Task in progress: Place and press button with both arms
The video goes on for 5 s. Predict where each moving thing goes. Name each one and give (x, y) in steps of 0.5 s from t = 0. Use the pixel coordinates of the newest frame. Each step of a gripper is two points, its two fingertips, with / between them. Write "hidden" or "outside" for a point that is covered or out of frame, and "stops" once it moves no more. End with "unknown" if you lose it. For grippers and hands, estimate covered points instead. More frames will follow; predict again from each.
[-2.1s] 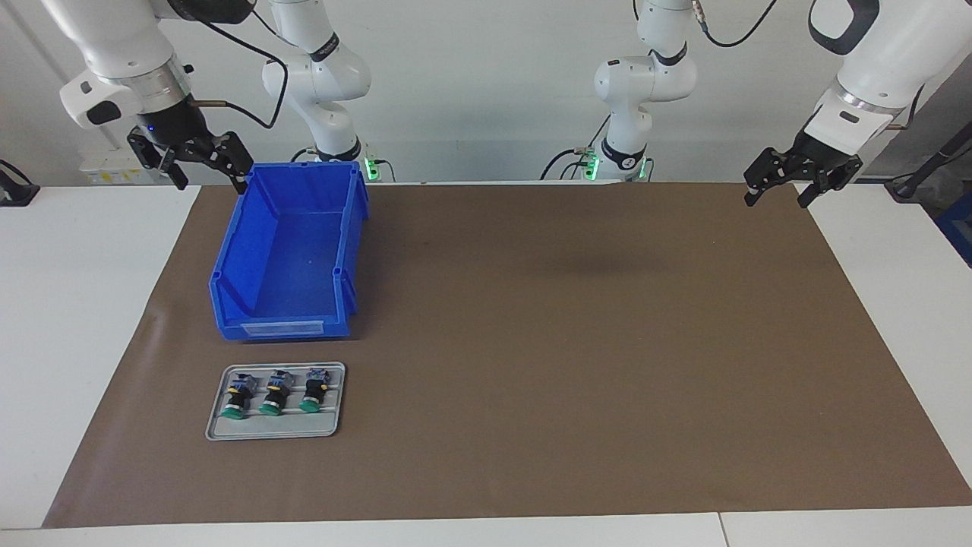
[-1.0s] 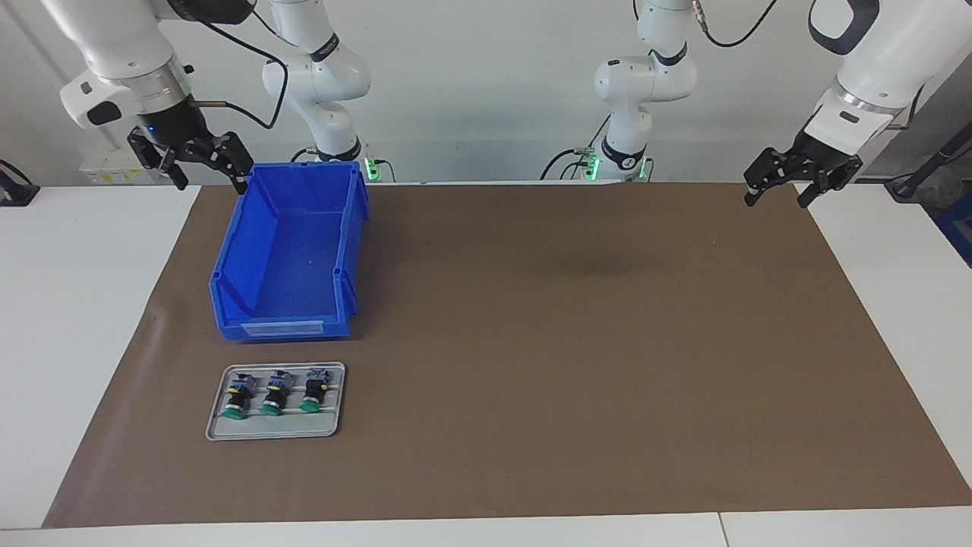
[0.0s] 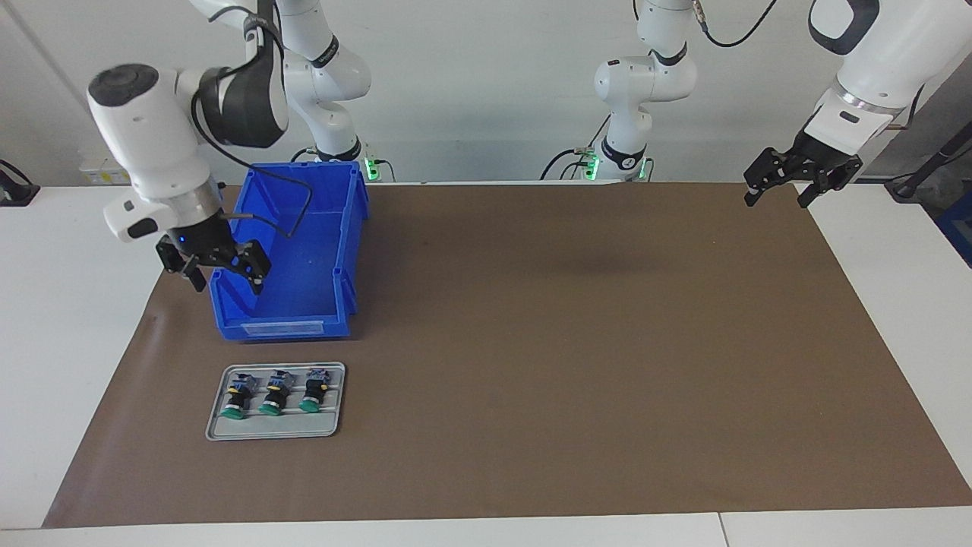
green push button: (276, 392) (276, 392) (276, 392) (276, 392) (273, 391) (268, 383) (316, 360) (418, 327) (487, 312) (507, 308) (512, 306)
robot's right gripper: (204, 289)/(257, 292) (235, 373)/(282, 377) (250, 389)/(294, 393) (254, 392)/(291, 397) (266, 395)/(284, 397) (251, 385)/(266, 389) (315, 351)/(323, 362) (418, 322)/(422, 335) (494, 306)/(496, 317) (507, 308)/(508, 318) (515, 297)/(517, 311)

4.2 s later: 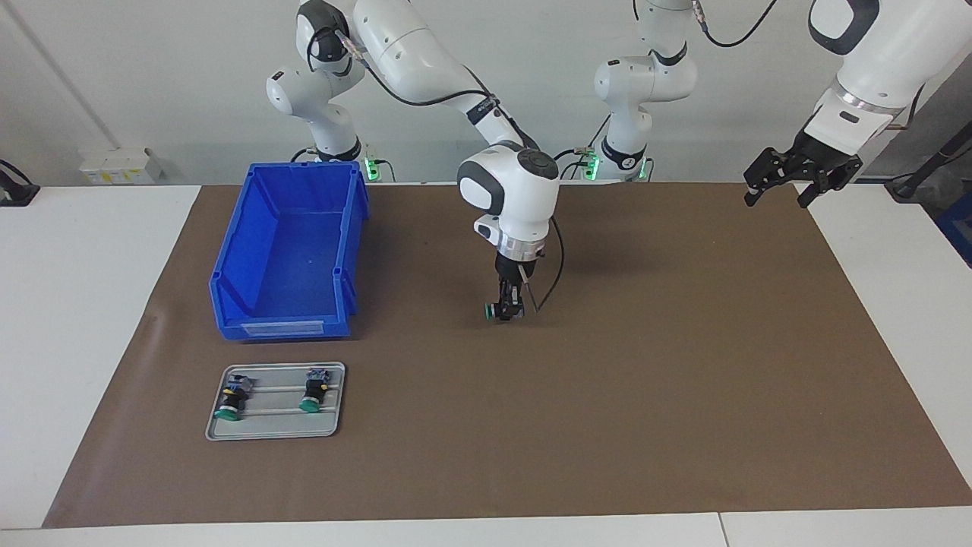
robot's right gripper: (503, 309)/(504, 320) (512, 304)/(513, 314) (515, 293)/(518, 314) (499, 293)/(512, 322) (405, 286)/(431, 316) (269, 257)/(310, 279) (189, 207)/(244, 215) (190, 204)/(247, 208) (194, 201)/(251, 206) (199, 198)/(255, 201) (200, 195)/(256, 198)

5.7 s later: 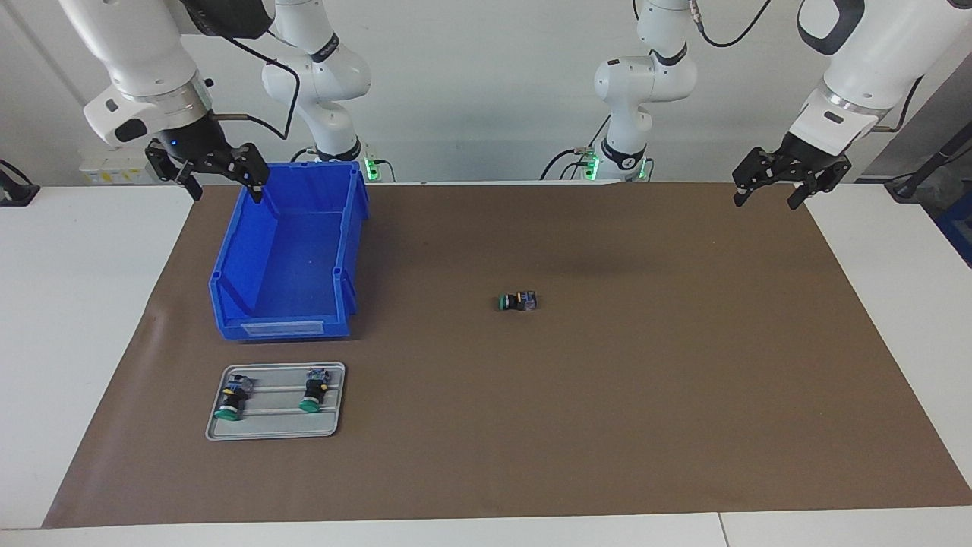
green push button: (518, 302) (518, 302) (518, 302) (518, 302) (518, 302) (518, 302) (518, 302) (518, 302) (518, 302) (525, 305) (575, 316)
robot's left gripper: (742, 201)/(793, 203) (712, 203)/(764, 208) (633, 215)/(680, 236) (582, 218)/(611, 249) (534, 247)/(550, 281) (515, 271)/(528, 304) (506, 277)/(518, 309) (499, 283)/(512, 315) (495, 285)/(506, 315) (507, 301)/(513, 314) (552, 315)/(564, 329)

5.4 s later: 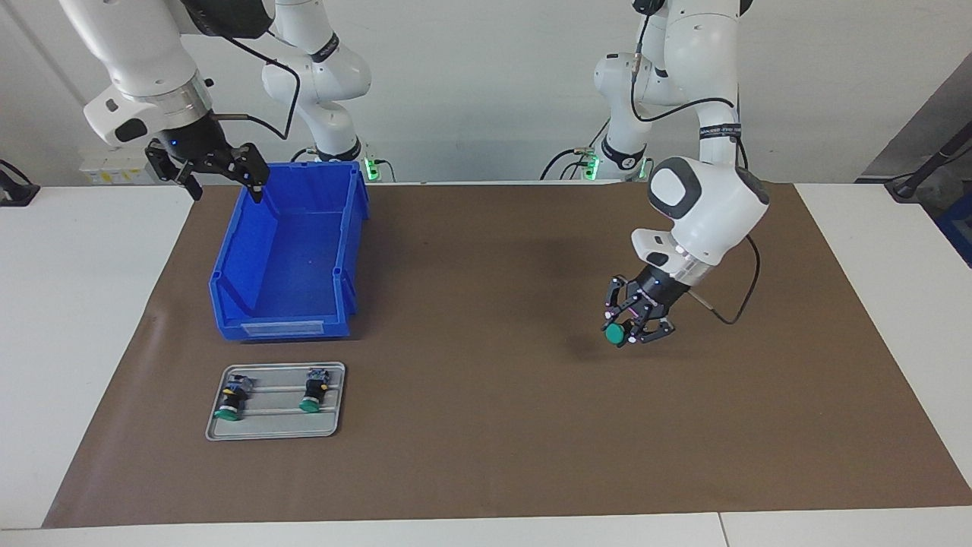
green push button: (615, 325) (658, 341) (699, 350) (703, 351) (706, 352) (699, 352) (656, 351) (594, 348) (567, 344) stops
robot's left gripper: (606, 331)/(620, 345) (648, 344)/(665, 358) (688, 348)/(704, 363) (694, 347)/(710, 361) (703, 345)/(718, 359) (700, 348)/(716, 361) (660, 344)/(673, 359) (585, 341)/(597, 357) (553, 338)/(566, 353) (556, 340)/(568, 355) (554, 333)/(576, 360)

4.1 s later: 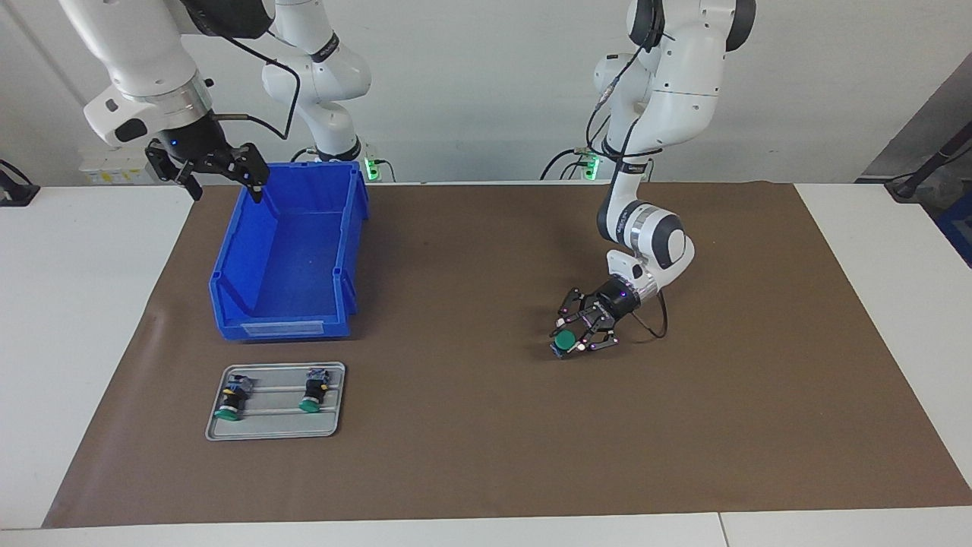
robot's left gripper: (554, 338)/(566, 353) (556, 340)/(568, 355) (555, 333)/(577, 360) (565, 326)/(586, 355) (589, 317)/(607, 347) (597, 322)/(614, 342) (603, 332)/(603, 332) (576, 331)/(577, 331) (572, 334)/(572, 334) (612, 319)/(612, 319) (695, 287)/(715, 290)

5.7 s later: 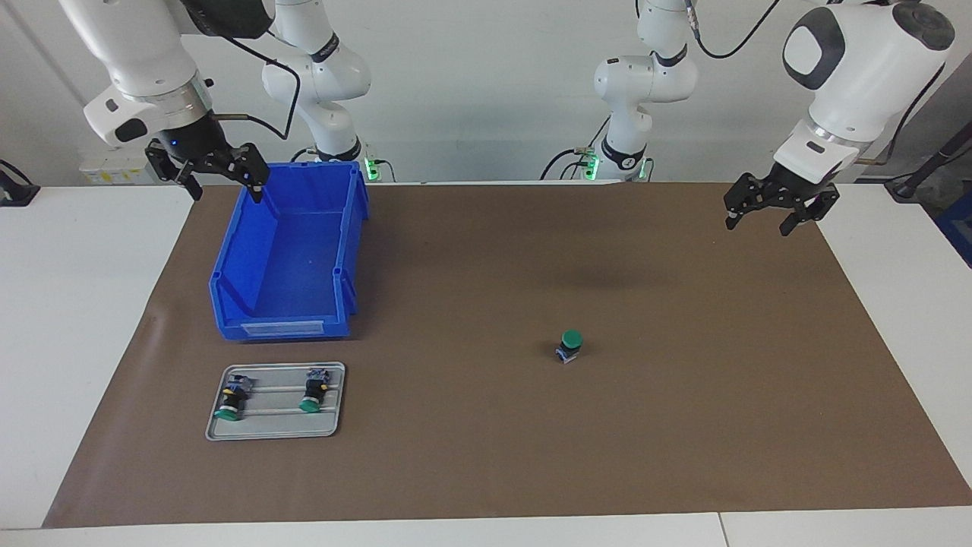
robot's left gripper: (734, 224)/(784, 229) (744, 209)/(798, 213) (746, 209)/(800, 213) (744, 202)/(798, 206) (740, 196)/(794, 200) stops
robot's right gripper: (200, 196)/(257, 198) (200, 196)/(257, 198) (200, 196)/(257, 198) (200, 196)/(257, 198) (251, 213)/(308, 211) (417, 284)/(467, 283) (508, 297)/(555, 294) (550, 336)/(595, 327) (548, 345)/(592, 336) stops

